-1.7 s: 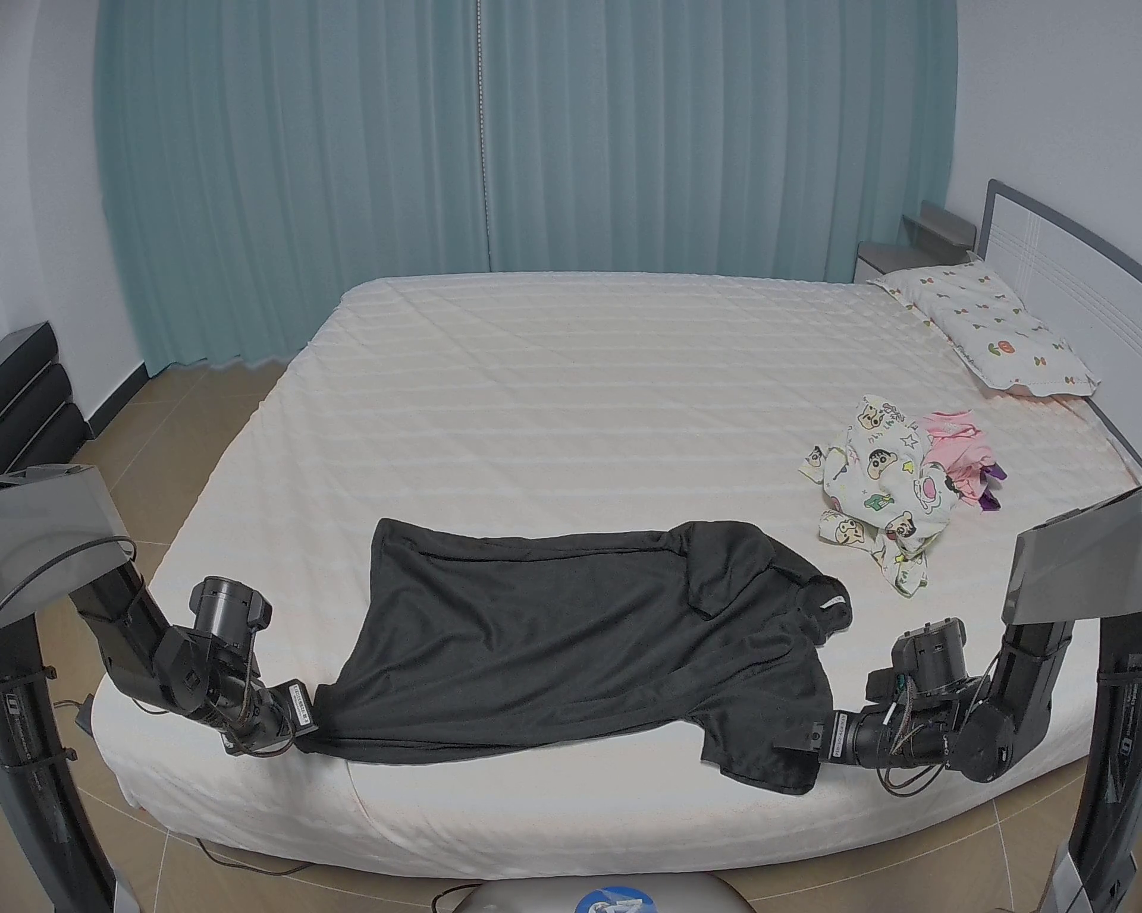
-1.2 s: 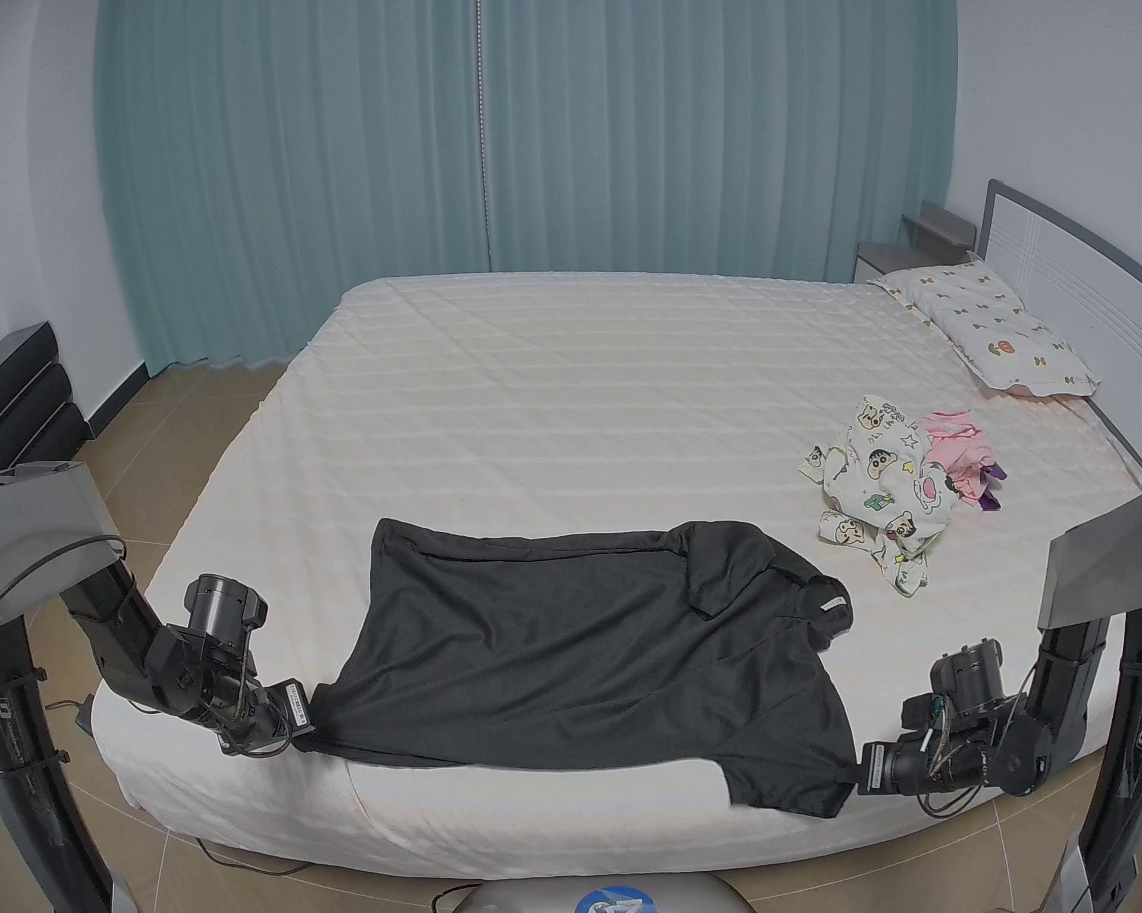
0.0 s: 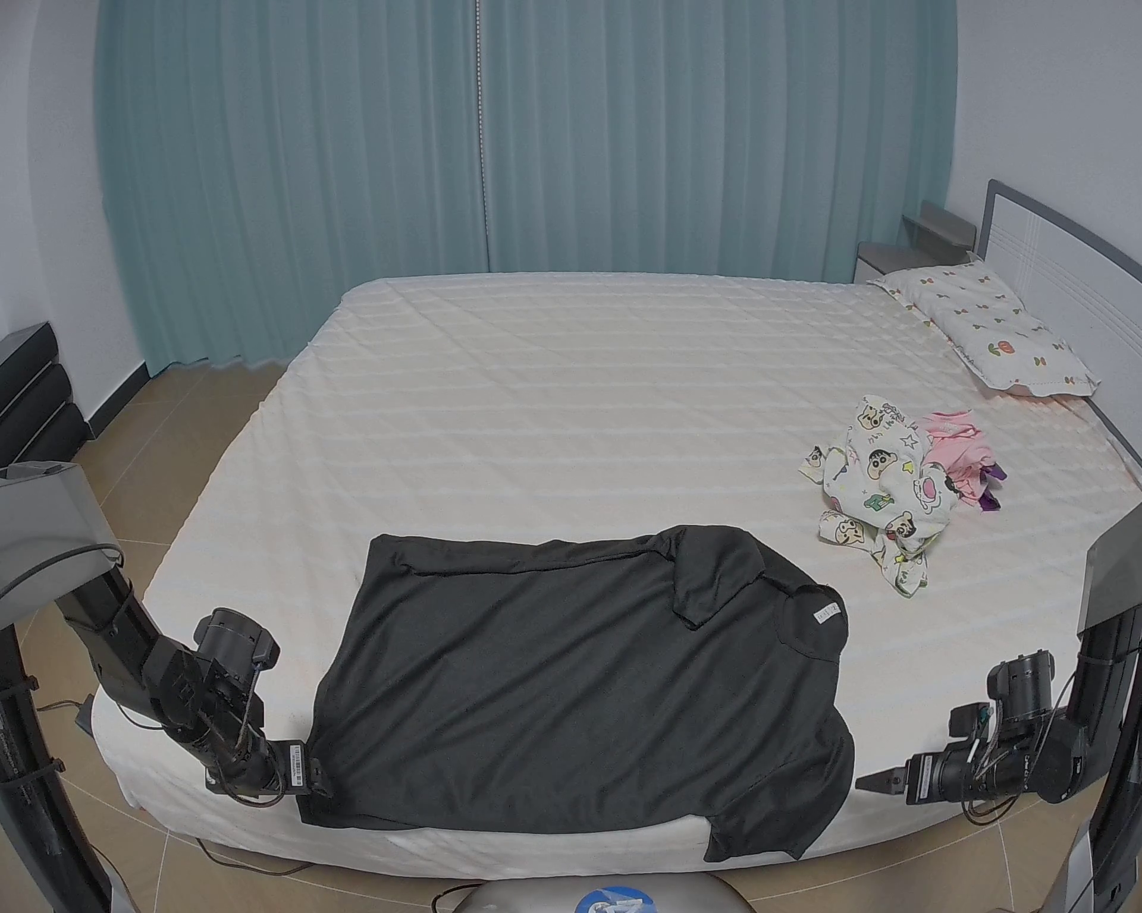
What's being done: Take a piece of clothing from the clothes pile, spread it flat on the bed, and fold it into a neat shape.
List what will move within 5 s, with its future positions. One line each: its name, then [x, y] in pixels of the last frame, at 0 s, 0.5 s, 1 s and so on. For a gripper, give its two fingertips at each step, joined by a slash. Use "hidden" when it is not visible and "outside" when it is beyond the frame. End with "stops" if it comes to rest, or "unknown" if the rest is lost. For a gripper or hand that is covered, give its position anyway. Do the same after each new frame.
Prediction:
black T-shirt: [583, 692] [583, 697] [583, 708] [583, 713] [583, 713] [601, 713] [606, 716] stops
robot's left gripper: [257, 791]/[332, 789] [279, 746]/[350, 717] [292, 728]/[358, 689] [296, 720]/[358, 675] [298, 725]/[361, 679] [298, 732]/[361, 688] [304, 730]/[366, 684] stops
robot's right gripper: [862, 769]/[919, 769] [850, 632]/[893, 667] [768, 586]/[817, 629] [723, 587]/[775, 625] [724, 589]/[776, 630] [730, 579]/[780, 624] [724, 578]/[772, 624] [741, 566]/[781, 605] [767, 566]/[769, 569] [774, 495]/[779, 502] [781, 482]/[814, 532]

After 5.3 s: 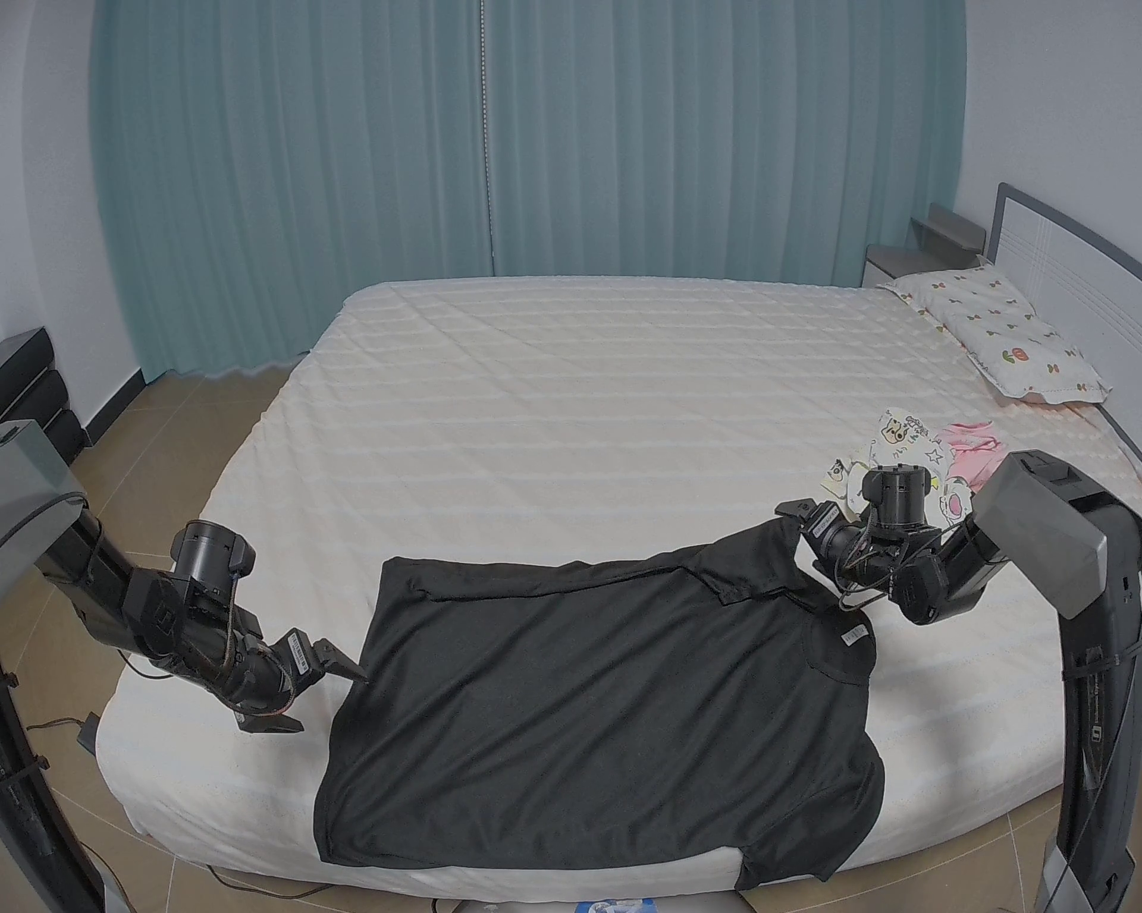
robot's right gripper: [775, 509]/[811, 561] [734, 548]/[777, 599] [727, 526]/[769, 575] [734, 422]/[766, 473] [755, 446]/[789, 495] [770, 509]/[816, 543] [759, 540]/[789, 555] [805, 527]/[808, 529] [812, 499]/[815, 501] [783, 509]/[829, 534] [804, 536]/[854, 567]

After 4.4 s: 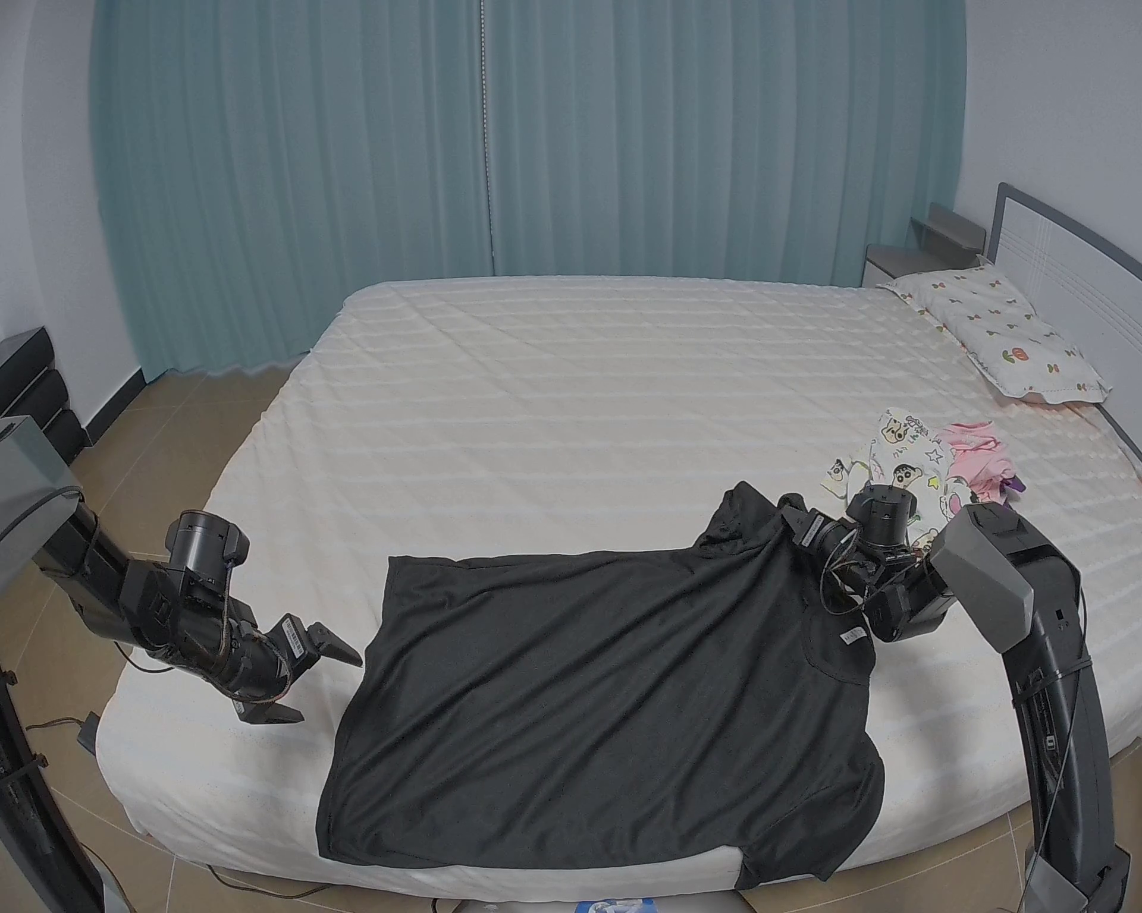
black T-shirt: [617, 699] [617, 699] [617, 699] [614, 695] [598, 684] [591, 680] [592, 691] [592, 721] stops
robot's left gripper: [303, 714]/[359, 660] [304, 709]/[360, 655] [311, 709]/[365, 654] [323, 663]/[377, 607] [338, 607]/[388, 550] [346, 597]/[392, 540] [354, 593]/[399, 538] [355, 594]/[399, 538] [360, 584]/[407, 538] [357, 587]/[407, 547] [374, 567]/[377, 565]
robot's right gripper: [785, 506]/[824, 528] [799, 528]/[849, 557] [822, 558]/[868, 596] [842, 578]/[889, 617] [835, 580]/[883, 618] [834, 584]/[882, 623] [833, 587]/[880, 626] [831, 593]/[879, 630] [827, 598]/[876, 635] stops

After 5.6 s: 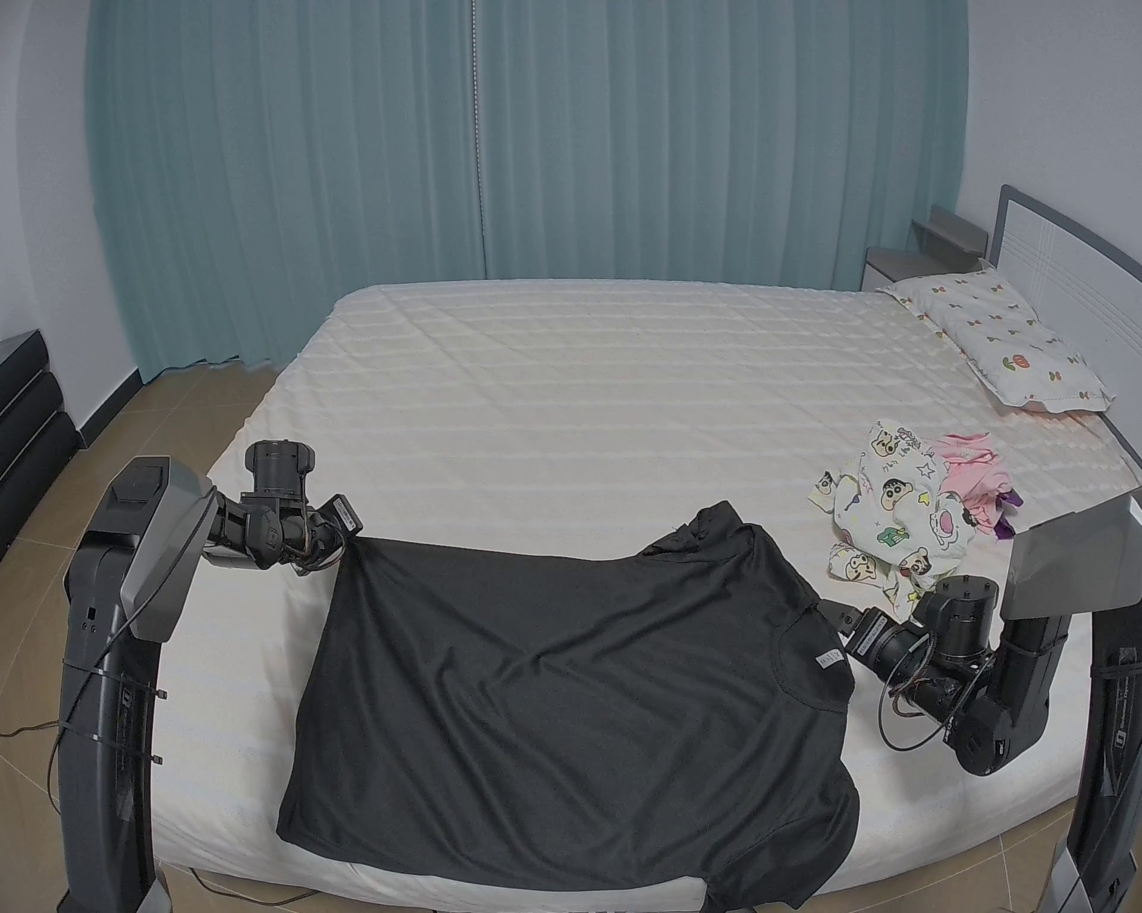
black T-shirt: [576, 712] [569, 708] [568, 709] [569, 699] [573, 678] [577, 654] [581, 629] stops
robot's left gripper: [346, 536]/[349, 534] [332, 528]/[335, 526] [313, 557]/[357, 514] [310, 605]/[353, 556] [296, 684]/[339, 633] [286, 719]/[334, 673] [302, 717]/[357, 677] [314, 715]/[354, 690] [319, 723]/[323, 721] stops
robot's right gripper: [825, 600]/[873, 637] [824, 607]/[872, 643] [823, 618]/[871, 653] [833, 623]/[881, 659] [844, 637]/[890, 676] [841, 642]/[886, 683] [839, 643]/[884, 683] [838, 642]/[883, 682] [822, 661]/[870, 693] [792, 662]/[843, 684] [786, 691]/[836, 695]

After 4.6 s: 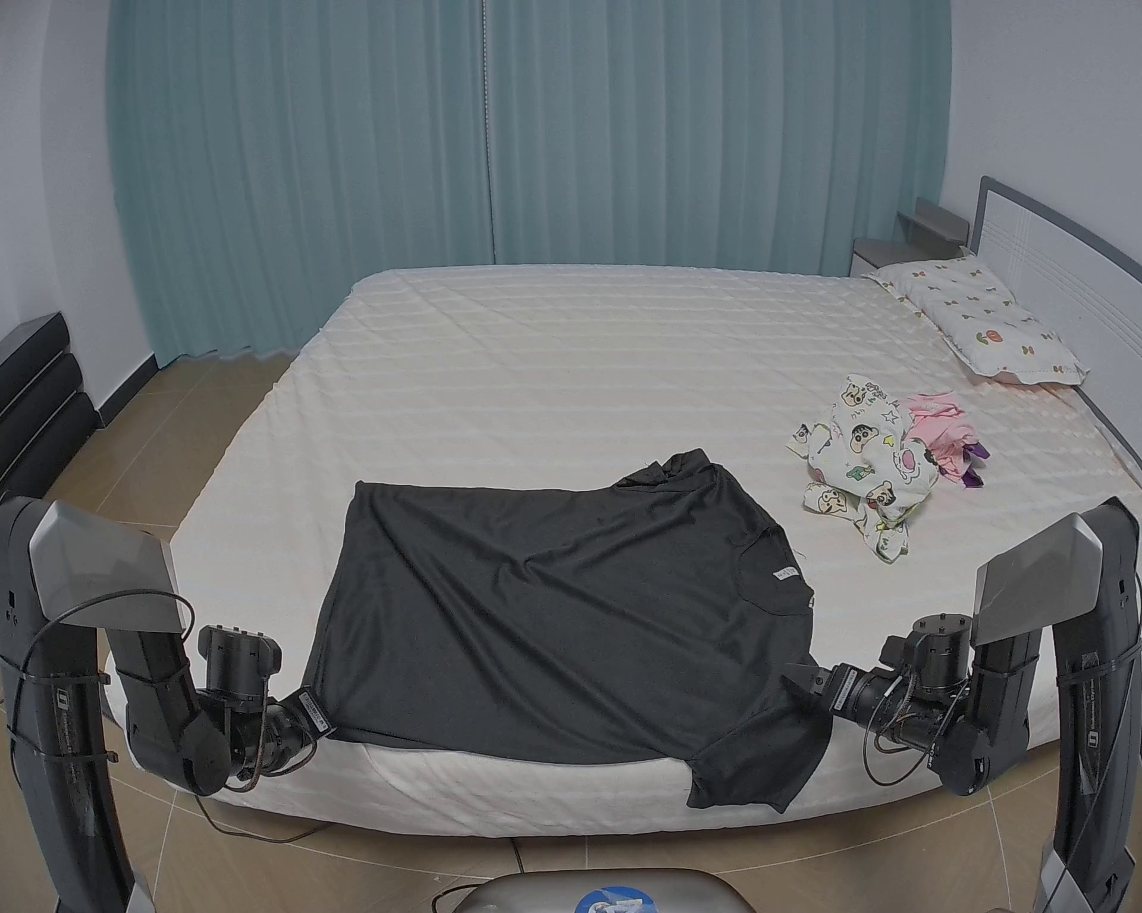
black T-shirt: [578, 626] [578, 626] [577, 626] [576, 626] [577, 631] [578, 635] [578, 643] [578, 656] [580, 650] [582, 637] [583, 632]
robot's left gripper: [315, 721]/[319, 719] [316, 720]/[319, 718] [315, 720]/[319, 718] [316, 721]/[320, 719] [313, 726]/[316, 724] [306, 744]/[310, 742] [298, 773]/[302, 772] [291, 805]/[296, 805] [290, 758]/[295, 757] [295, 703]/[299, 702] [285, 686]/[288, 684]
robot's right gripper: [787, 665]/[838, 684] [785, 702]/[834, 701] [775, 722]/[826, 712] [799, 723]/[808, 721] [830, 726]/[832, 725] [851, 742]/[854, 741] [859, 755]/[861, 754] [866, 754]/[868, 753] [865, 718]/[867, 718] [866, 665]/[867, 665] [863, 655]/[865, 655]

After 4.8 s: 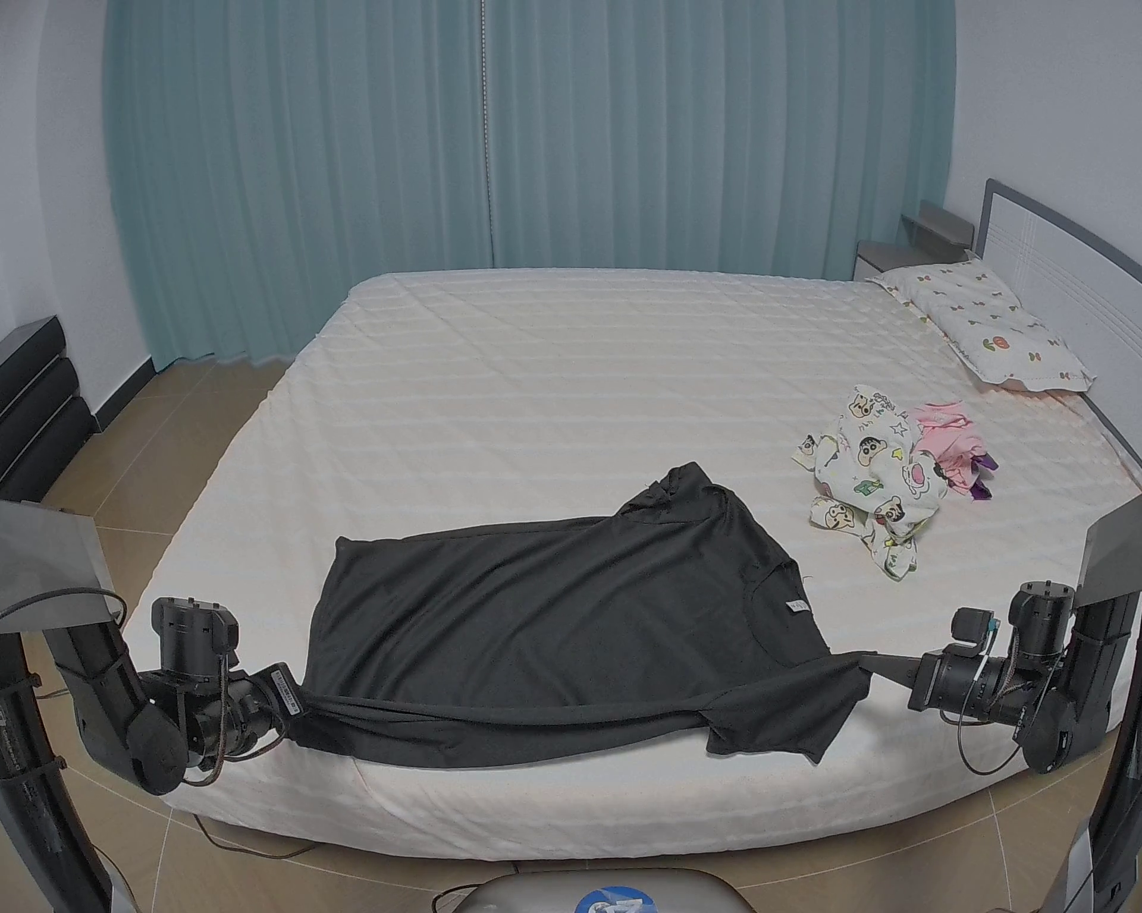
robot's left gripper: [289, 689]/[293, 688] [284, 673]/[288, 671] [287, 649]/[291, 647] [303, 640]/[306, 638] [319, 641]/[323, 639] [318, 648]/[334, 636] [277, 658]/[325, 612] [267, 695]/[310, 643] [276, 732]/[326, 687] [283, 733]/[337, 690] [297, 713]/[300, 710]
robot's right gripper: [866, 655]/[868, 654] [856, 652]/[857, 651] [847, 634]/[849, 634] [834, 616]/[836, 617] [810, 615]/[812, 616] [788, 619]/[809, 624] [806, 583]/[849, 608] [825, 627]/[865, 661] [828, 644]/[864, 689] [826, 654]/[863, 699] [823, 661]/[862, 705]

